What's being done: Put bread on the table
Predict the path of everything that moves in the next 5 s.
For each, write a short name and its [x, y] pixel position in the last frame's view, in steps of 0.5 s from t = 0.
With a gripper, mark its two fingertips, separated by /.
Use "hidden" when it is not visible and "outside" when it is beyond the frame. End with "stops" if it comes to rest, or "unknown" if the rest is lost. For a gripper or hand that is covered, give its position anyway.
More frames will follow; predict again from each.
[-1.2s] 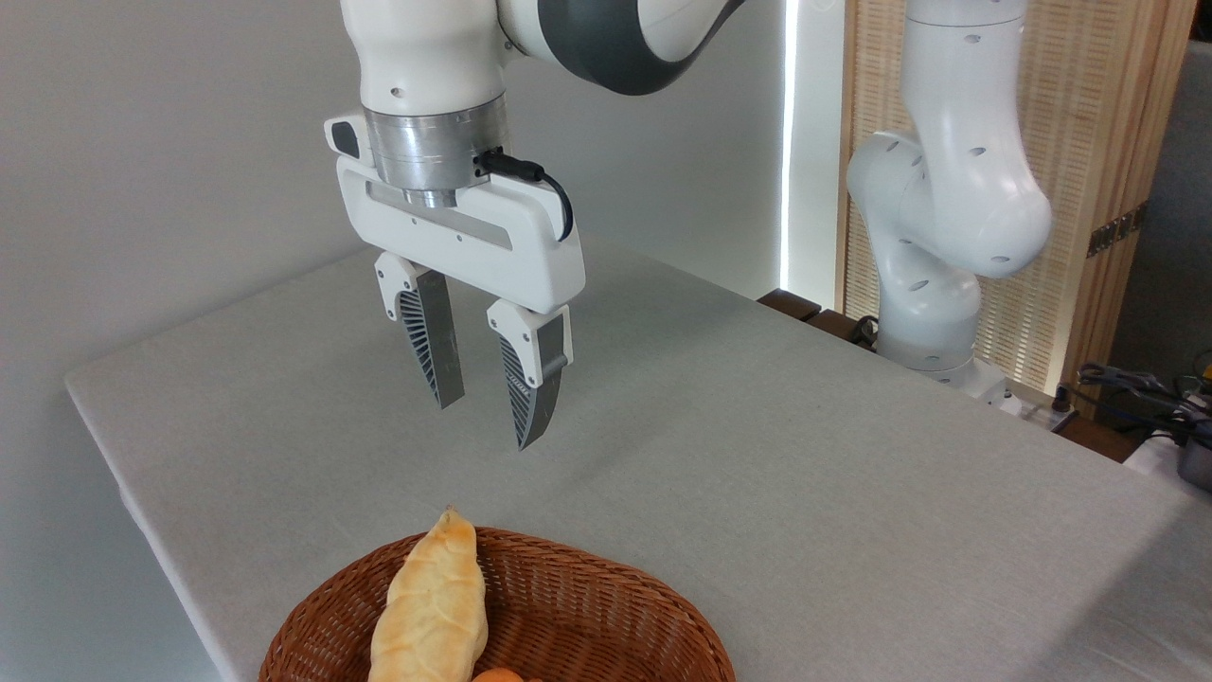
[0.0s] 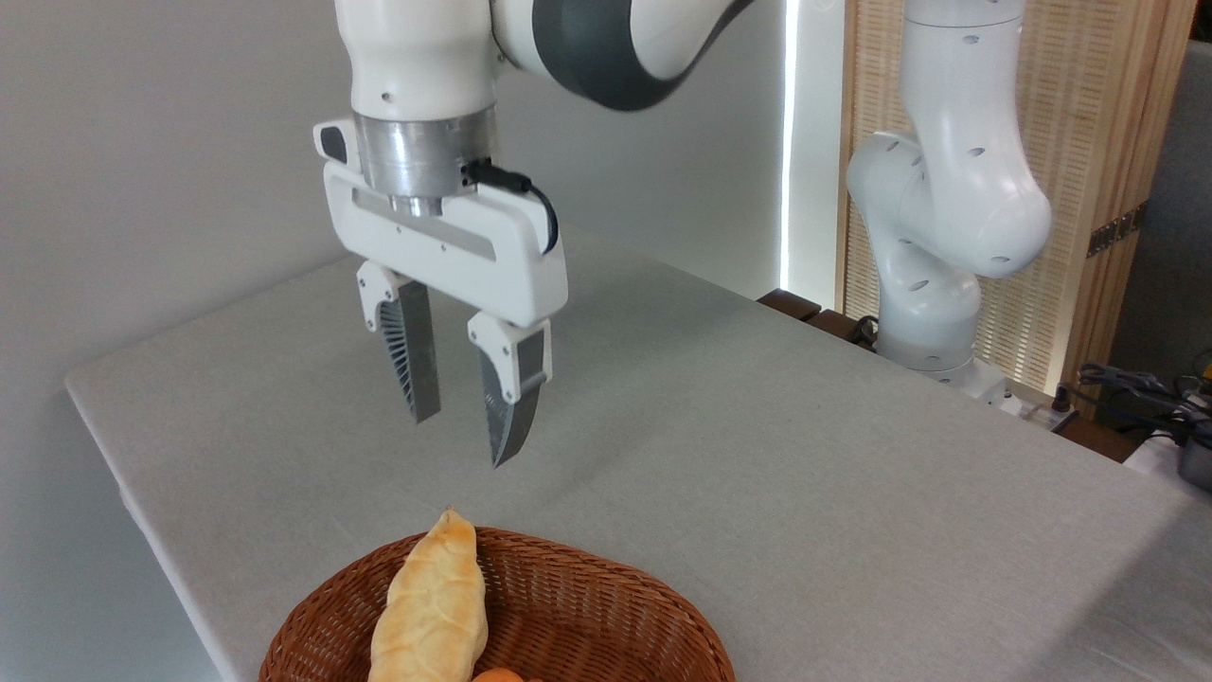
golden bread loaf: [428, 623] [428, 623] [428, 623] [429, 625] [431, 627] [428, 626] [396, 607] [399, 539] [477, 464] [540, 424] [554, 431]
robot gripper: [422, 421]/[498, 468] [380, 507]/[474, 547] [360, 590]/[468, 619] [368, 624]/[472, 652] [380, 636]/[477, 665] [383, 640]/[474, 670] [358, 604]/[437, 632] [372, 513]/[433, 541] [453, 447]/[499, 475] [497, 412]/[538, 442] [467, 409]/[516, 445]

